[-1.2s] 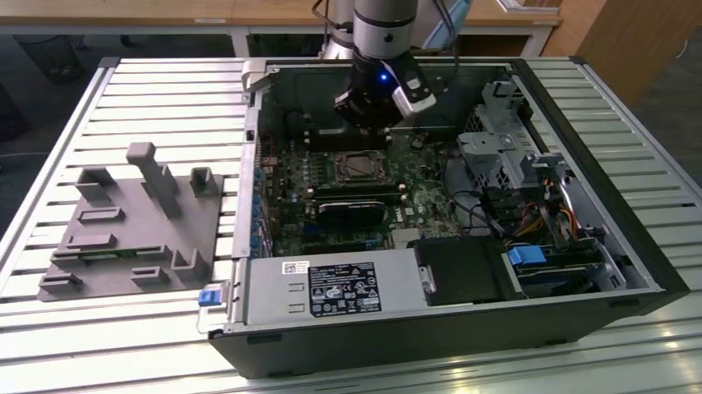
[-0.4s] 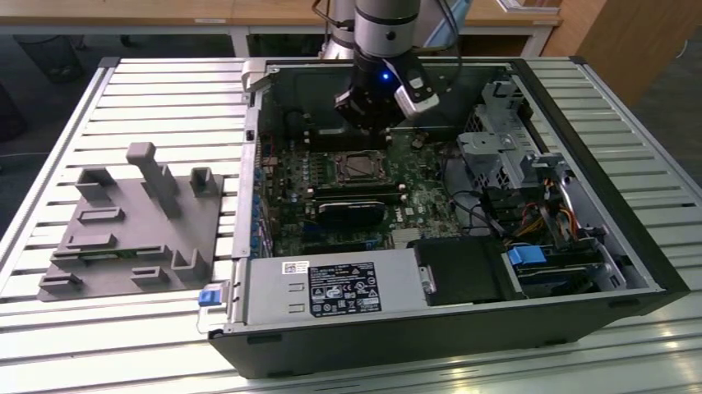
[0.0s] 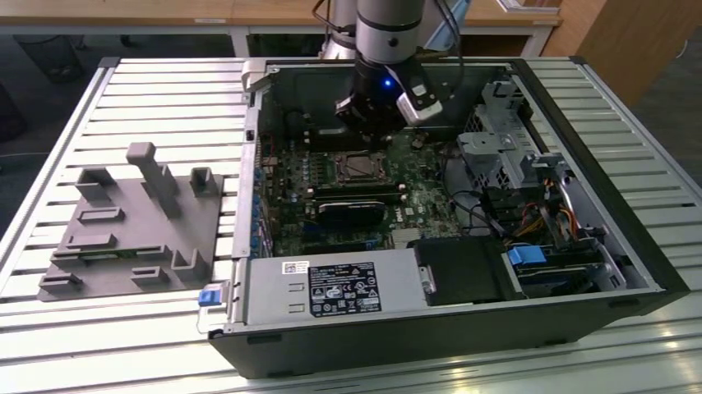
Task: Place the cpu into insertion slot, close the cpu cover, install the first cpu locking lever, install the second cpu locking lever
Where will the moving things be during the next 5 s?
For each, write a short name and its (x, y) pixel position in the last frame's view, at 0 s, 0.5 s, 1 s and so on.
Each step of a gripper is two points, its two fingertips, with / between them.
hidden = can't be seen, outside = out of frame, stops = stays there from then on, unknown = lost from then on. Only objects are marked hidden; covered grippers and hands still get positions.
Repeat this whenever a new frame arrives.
metal CPU locking lever: (380, 167) (380, 167) (380, 167) (380, 167) (377, 168) (375, 168) (373, 168) (371, 169) (369, 170) stops
gripper: (374, 158)/(373, 159) (375, 165)/(375, 165) (376, 170)/(376, 170) (377, 175)/(377, 175) (376, 179)/(376, 179) (372, 179)/(371, 179) (369, 179)/(369, 179) (361, 181)/(361, 181) (357, 184)/(357, 184) stops

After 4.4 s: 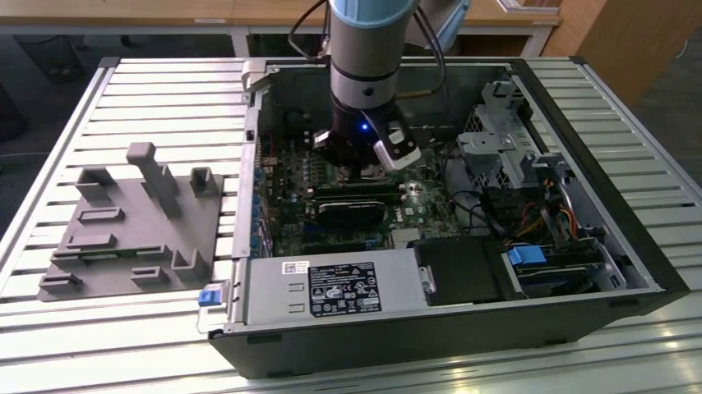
gripper: (356, 186)/(356, 186) (355, 187)/(355, 187) (353, 190)/(352, 190) (347, 191)/(347, 191) (343, 193)/(343, 193) (341, 193)/(340, 193) stops

